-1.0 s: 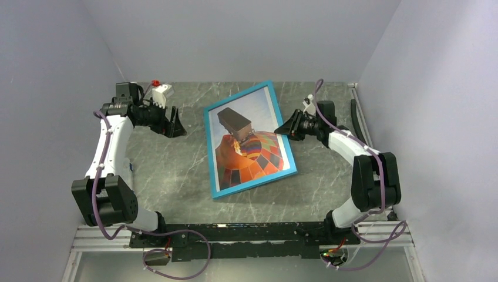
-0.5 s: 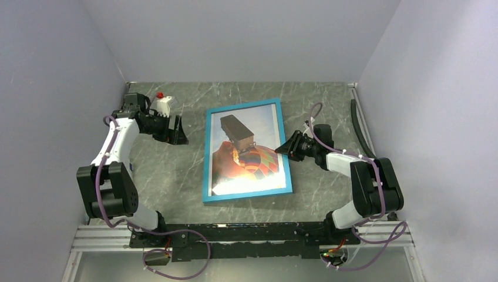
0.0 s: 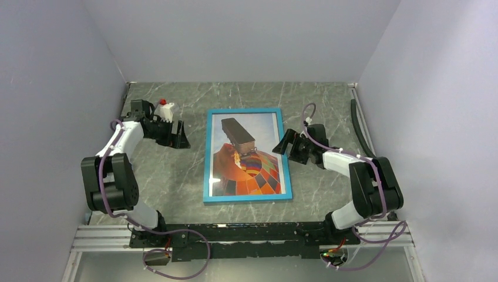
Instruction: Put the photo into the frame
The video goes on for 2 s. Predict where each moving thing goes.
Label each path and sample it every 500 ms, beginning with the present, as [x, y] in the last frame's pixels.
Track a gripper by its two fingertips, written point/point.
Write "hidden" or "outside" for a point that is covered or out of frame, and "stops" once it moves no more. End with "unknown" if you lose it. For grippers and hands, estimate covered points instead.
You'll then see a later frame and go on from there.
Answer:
robot's left gripper: [176, 143]/[190, 146] [168, 139]/[185, 141] [163, 140]/[181, 141] stops
robot's right gripper: [274, 150]/[289, 157] [306, 129]/[327, 137] [329, 143]/[349, 153] [323, 140]/[344, 147] [323, 136]/[344, 142]

